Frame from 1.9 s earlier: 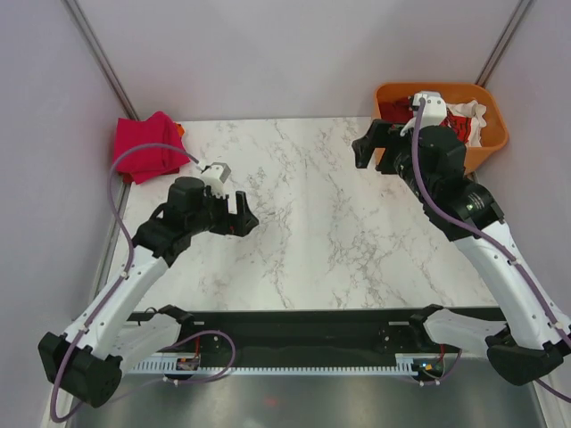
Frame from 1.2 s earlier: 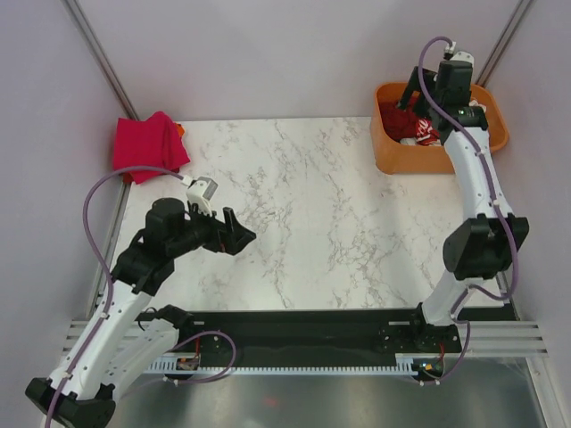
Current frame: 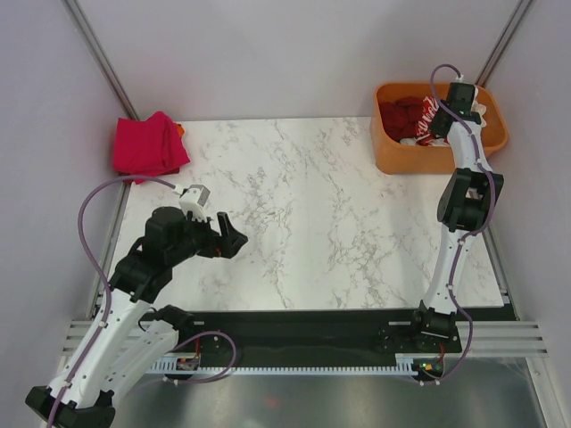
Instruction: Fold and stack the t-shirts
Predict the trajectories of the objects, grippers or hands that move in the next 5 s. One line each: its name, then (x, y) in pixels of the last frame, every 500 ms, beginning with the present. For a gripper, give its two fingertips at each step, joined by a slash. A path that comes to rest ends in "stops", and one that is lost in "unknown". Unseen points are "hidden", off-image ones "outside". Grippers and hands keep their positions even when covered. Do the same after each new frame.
white t-shirt with red Coca-Cola print: (451, 121) (423, 88) (369, 159) (332, 210) stops
robot's right gripper: (435, 131)/(435, 131) (415, 53)/(415, 53) outside (380, 164)/(409, 170) (337, 246)/(362, 247) (309, 251)/(329, 249) (309, 247)/(326, 244) (312, 247)/(325, 244) (314, 243)/(321, 242) (320, 241)/(322, 241) (324, 241)/(324, 241)

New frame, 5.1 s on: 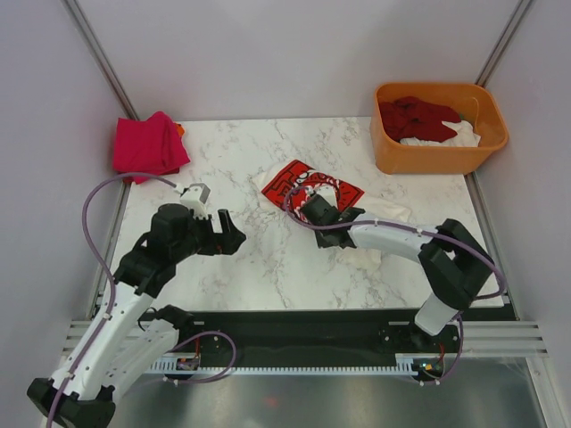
white t-shirt with red Coca-Cola print: (335, 213) (335, 213) (335, 213) (335, 213) (335, 213) (334, 213) (327, 215) (283, 231) (269, 235) (268, 235) (267, 222)
robot's left gripper: (217, 234)/(244, 235) (235, 225)/(262, 219) (225, 211)/(254, 209) (201, 232)/(231, 232) (198, 235)/(228, 234) (198, 235)/(228, 234) (198, 235)/(228, 234) (197, 235)/(227, 234) (206, 232)/(237, 228) (215, 235)/(240, 231) (229, 230)/(229, 230)
robot's right gripper: (326, 238)/(326, 238) (356, 159)/(356, 159) (329, 242)/(341, 238) (316, 248)/(324, 245) (315, 246)/(328, 241) (317, 240)/(317, 240) (315, 217)/(315, 217) (357, 146)/(357, 146) (302, 238)/(327, 229) (283, 203)/(305, 196) (302, 198)/(302, 198)

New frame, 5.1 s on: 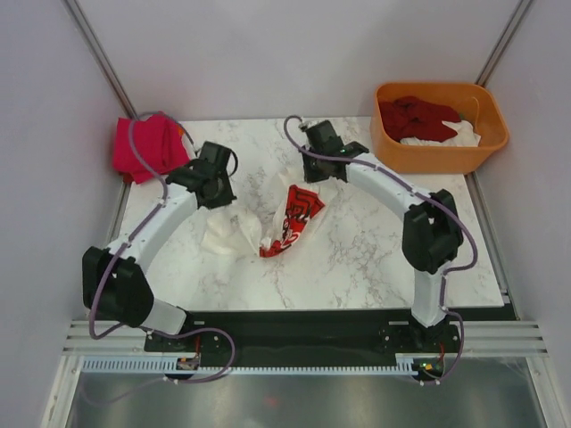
white t-shirt with red Coca-Cola print: (267, 217) (287, 183) (305, 259) (305, 259) (305, 259) (305, 259) (305, 258) (293, 245) (279, 254) stops
robot's left gripper: (227, 203)/(227, 203) (178, 215)/(208, 204) (208, 236)/(234, 228) (285, 238)/(308, 239) (319, 254)/(343, 263) (334, 264)/(346, 270) (331, 254)/(331, 254) (251, 171)/(251, 171) (205, 204)/(205, 204) (206, 228)/(206, 228) (204, 231)/(204, 231)
robot's right gripper: (308, 177)/(308, 177) (365, 189)/(397, 191) (363, 217)/(394, 221) (361, 227)/(392, 229) (380, 223)/(411, 229) (380, 223)/(411, 229) (379, 224)/(410, 229) (355, 232)/(383, 233) (337, 213)/(364, 212) (312, 195)/(336, 192) (307, 185)/(323, 183)

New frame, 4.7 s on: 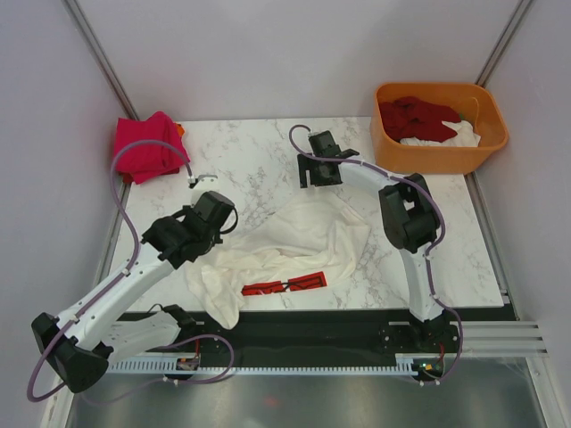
white t-shirt with red Coca-Cola print: (278, 254) (278, 254) (262, 214) (267, 189) (281, 227) (289, 241) (284, 216) (277, 203) stops
robot's left gripper: (207, 230)/(207, 230) (204, 231)/(204, 231) (189, 183)/(189, 183) (102, 156)/(102, 156) (37, 180)/(37, 180) (203, 72)/(203, 72) (219, 123)/(243, 126) (197, 104)/(227, 104) (232, 266)/(261, 262) (223, 325)/(251, 321) (229, 315)/(252, 308)
robot's right gripper: (304, 185)/(327, 183) (314, 185)/(314, 185) (320, 155)/(320, 155) (452, 151)/(452, 151) (501, 176)/(501, 176) (383, 119)/(383, 119) (353, 129)/(381, 134) (350, 156)/(379, 159) (349, 190)/(377, 194) (352, 196)/(380, 199) (352, 199)/(380, 202)

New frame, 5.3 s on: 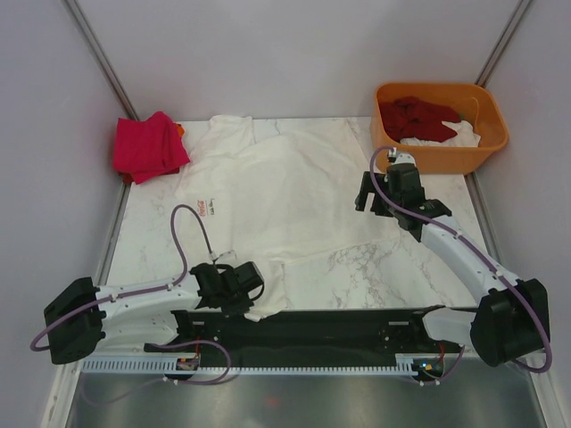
white t-shirt with red Coca-Cola print: (277, 203) (277, 203) (277, 203) (277, 204) (277, 208) (277, 208) (281, 199) (284, 190) stops
robot's left gripper: (246, 309)/(246, 309) (233, 297)/(233, 297) (230, 297)/(230, 297) (229, 297)/(229, 297) (227, 293)/(227, 293) (218, 283)/(218, 283) (216, 231)/(216, 231) (224, 196)/(224, 196) (201, 195)/(228, 188) (183, 216)/(210, 207) (186, 242)/(213, 231)
robot's right gripper: (357, 201)/(385, 205) (386, 237)/(410, 250) (387, 231)/(405, 243) (391, 234)/(391, 234) (394, 240)/(394, 240) (393, 236)/(393, 236) (394, 210)/(394, 210) (389, 191)/(389, 191) (372, 188)/(394, 203) (383, 186)/(408, 198) (373, 219)/(397, 231)

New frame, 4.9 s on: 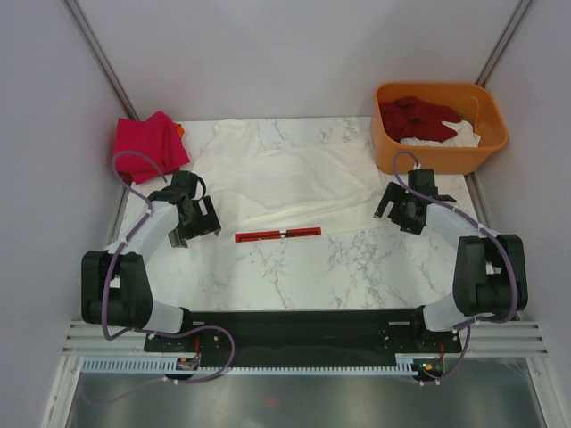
white t-shirt with red Coca-Cola print: (284, 188) (283, 188) (280, 192) (276, 205) (275, 212) stops
robot's left gripper: (187, 244)/(215, 233) (181, 245)/(207, 233) (186, 240)/(186, 240) (169, 247)/(179, 242) (179, 233)/(196, 223) (210, 237)/(221, 231) (211, 242)/(222, 237) (213, 239)/(217, 236) (213, 237)/(217, 235) (215, 225)/(215, 225) (225, 191)/(246, 182)
robot's right gripper: (375, 215)/(400, 228) (382, 218)/(389, 222) (378, 229)/(378, 229) (377, 242)/(392, 254) (368, 216)/(391, 228) (363, 224)/(387, 234) (365, 227)/(390, 236) (366, 230)/(392, 238) stops

